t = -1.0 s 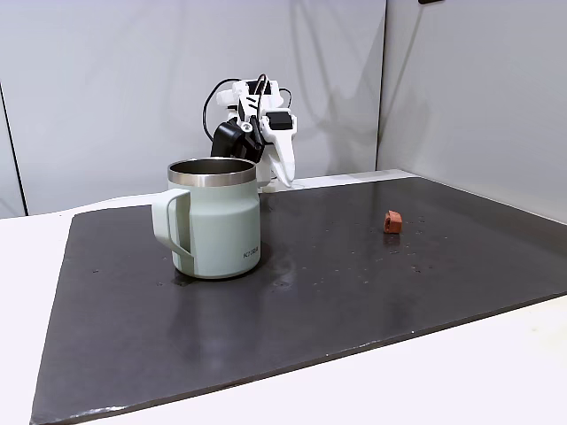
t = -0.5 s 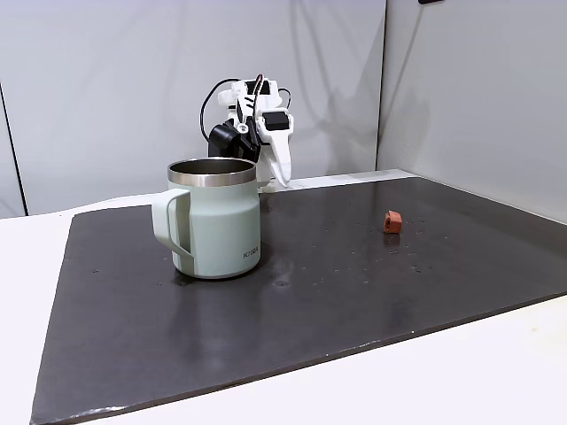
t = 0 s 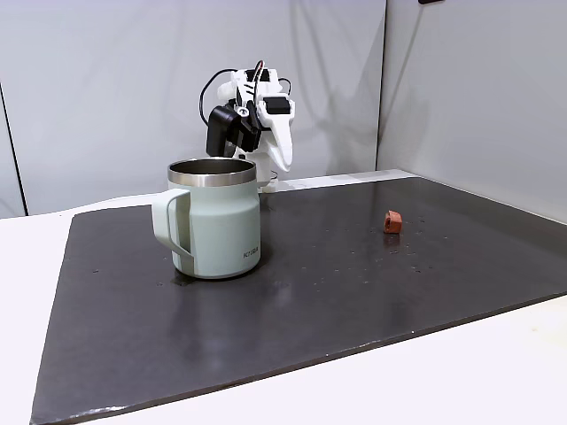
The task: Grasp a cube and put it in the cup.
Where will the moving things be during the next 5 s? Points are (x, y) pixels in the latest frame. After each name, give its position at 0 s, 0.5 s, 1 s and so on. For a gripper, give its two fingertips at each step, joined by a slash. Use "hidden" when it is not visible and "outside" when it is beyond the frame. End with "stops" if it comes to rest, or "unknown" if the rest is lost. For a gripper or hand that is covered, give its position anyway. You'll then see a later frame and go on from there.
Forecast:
small red-orange cube: (392, 222) (392, 222) (392, 222) (392, 222) (392, 222) (392, 222) (392, 222) (392, 222) (392, 222) (394, 189) (396, 156)
white robot gripper: (286, 171)/(289, 166) (322, 164)/(326, 160) (355, 160)/(361, 156) (387, 158)/(395, 154) (383, 167)/(407, 162) (379, 176)/(418, 171) (379, 193)/(417, 192) (379, 210)/(416, 212) (378, 228)/(415, 233) (383, 193)/(412, 197) (387, 159)/(408, 161)

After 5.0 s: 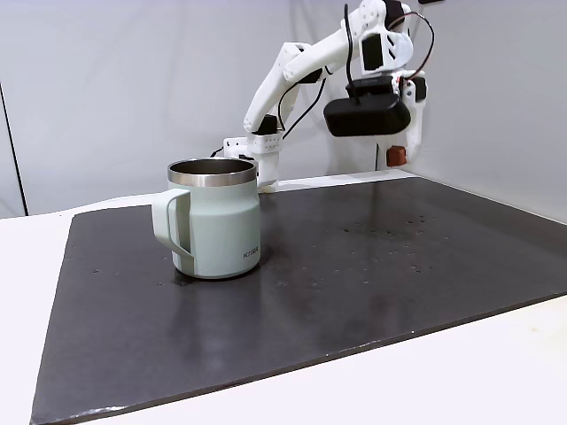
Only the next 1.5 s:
small red-orange cube: (396, 156) (350, 105) (242, 107) (187, 138)
white robot gripper: (387, 159)/(408, 161) (347, 109)/(363, 110) (247, 111)/(255, 113) (197, 142)/(198, 146)

